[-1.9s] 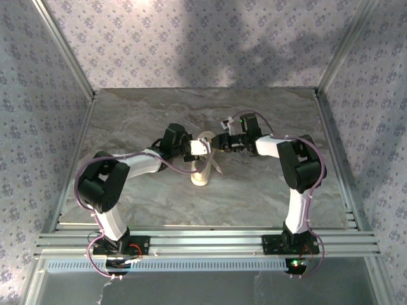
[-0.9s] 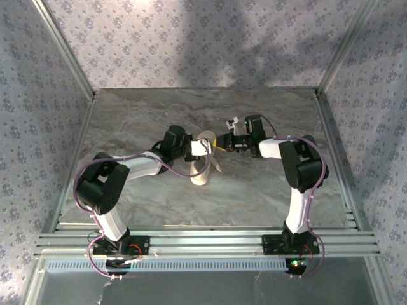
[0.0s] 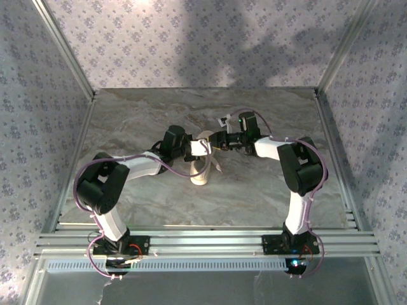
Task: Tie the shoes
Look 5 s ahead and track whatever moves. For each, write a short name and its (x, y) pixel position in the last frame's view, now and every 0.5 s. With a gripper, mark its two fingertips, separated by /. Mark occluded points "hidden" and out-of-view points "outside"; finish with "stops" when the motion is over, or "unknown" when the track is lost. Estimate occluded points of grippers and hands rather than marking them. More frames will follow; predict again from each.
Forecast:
robot's left gripper: (205, 144)/(205, 144) (204, 145)/(204, 146) (202, 143)/(203, 149) (196, 143)/(198, 150) (197, 140)/(198, 149) (200, 142)/(201, 149) (202, 145)/(203, 149) (203, 148)/(203, 148) (200, 150)/(200, 150) (200, 150)/(200, 150) (199, 153)/(199, 153)

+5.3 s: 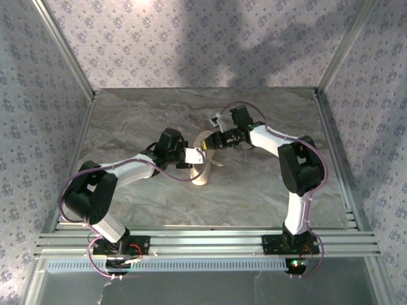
robot's right gripper: (202, 146)/(205, 146) (201, 150)/(204, 150) (202, 146)/(204, 146) (203, 151)/(205, 151) (201, 154)/(203, 154) (202, 154)/(202, 154) (207, 145)/(207, 145) (208, 146)/(213, 146) (207, 147)/(210, 147) (207, 150)/(209, 150) (206, 151)/(207, 151)

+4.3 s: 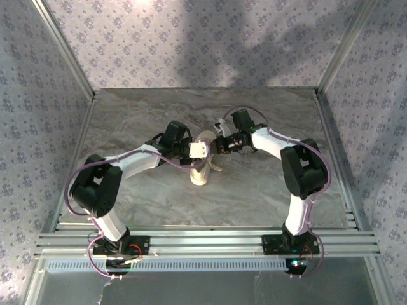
robot's left gripper: (202, 151)/(203, 156) (202, 151)/(203, 156) (204, 149)/(204, 155) (206, 148)/(206, 152) (206, 144)/(206, 148) (204, 144)/(205, 150) (202, 144)/(203, 150) (201, 143)/(202, 150) stops
robot's right gripper: (208, 151)/(210, 151) (206, 150)/(208, 150) (205, 151)/(206, 151) (205, 151)/(205, 151) (209, 145)/(211, 146) (210, 140)/(213, 140) (206, 142)/(209, 143) (206, 145)/(210, 146) (205, 144)/(208, 144) (203, 143)/(205, 142) (203, 144)/(204, 143)

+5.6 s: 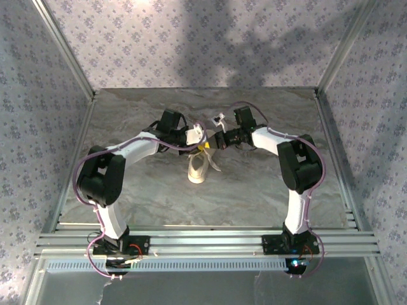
robot's right gripper: (204, 144)/(204, 144) (204, 144)/(204, 144) (205, 145)/(205, 145) (205, 145)/(205, 145) (204, 147)/(205, 146) (210, 137)/(213, 137) (204, 141)/(206, 142) (205, 143)/(208, 144) (205, 143)/(206, 143) (213, 138)/(213, 138) (206, 140)/(208, 141)

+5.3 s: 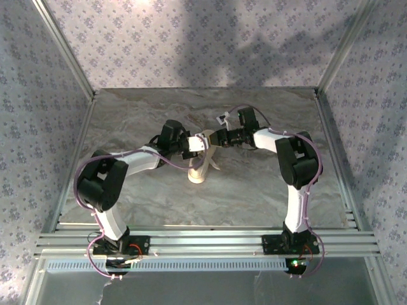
robot's left gripper: (204, 143)/(204, 143) (205, 143)/(206, 144) (205, 139)/(206, 144) (205, 138)/(206, 143) (204, 141)/(205, 146) (202, 142)/(203, 148) (193, 134)/(195, 143) (197, 132)/(198, 144) (202, 138)/(202, 149) (204, 142)/(204, 145) (204, 142)/(204, 144)

